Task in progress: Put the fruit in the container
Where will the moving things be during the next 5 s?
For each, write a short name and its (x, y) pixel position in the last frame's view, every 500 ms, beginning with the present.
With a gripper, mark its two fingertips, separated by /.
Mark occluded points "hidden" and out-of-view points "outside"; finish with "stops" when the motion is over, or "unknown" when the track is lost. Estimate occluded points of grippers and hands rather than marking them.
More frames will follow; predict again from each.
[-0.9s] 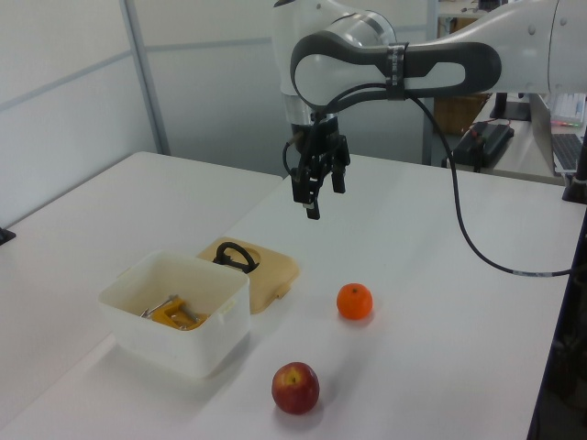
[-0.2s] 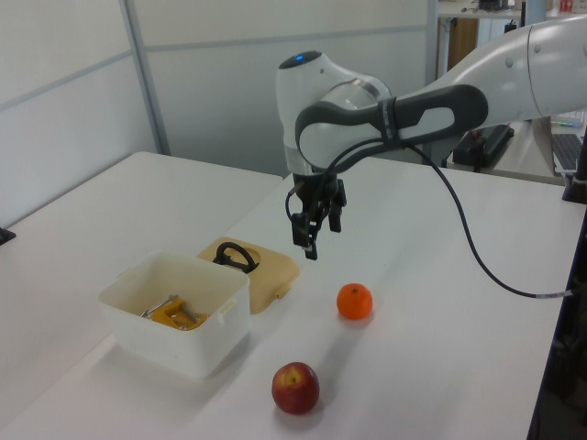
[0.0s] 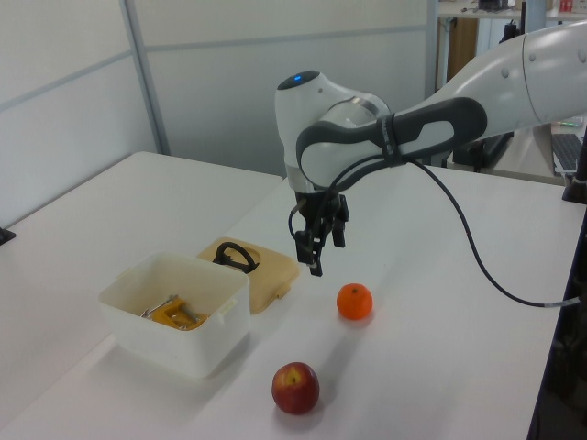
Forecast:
orange: (354, 302) (354, 302) (354, 302) (356, 300) (339, 286) (293, 214) (222, 269) (215, 313) stops
gripper: (339, 247)/(318, 274) (350, 258)/(329, 285) (364, 269)/(345, 297) (373, 285)/(355, 313) (356, 279)/(338, 300) (312, 211)/(286, 224) (244, 269)/(211, 280) (232, 273)/(190, 286) (272, 292)/(236, 322) (294, 349)/(265, 389) (310, 369)/(285, 409)

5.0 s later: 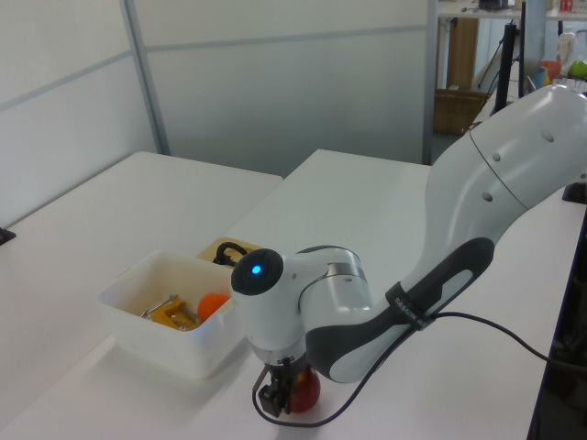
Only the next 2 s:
red apple: (296, 388) (251, 338) (211, 278) (192, 328) (186, 334)
gripper: (310, 369)/(285, 409) (272, 328)/(238, 358) (236, 260)/(194, 271) (226, 262)/(180, 271) (286, 228)/(250, 250)

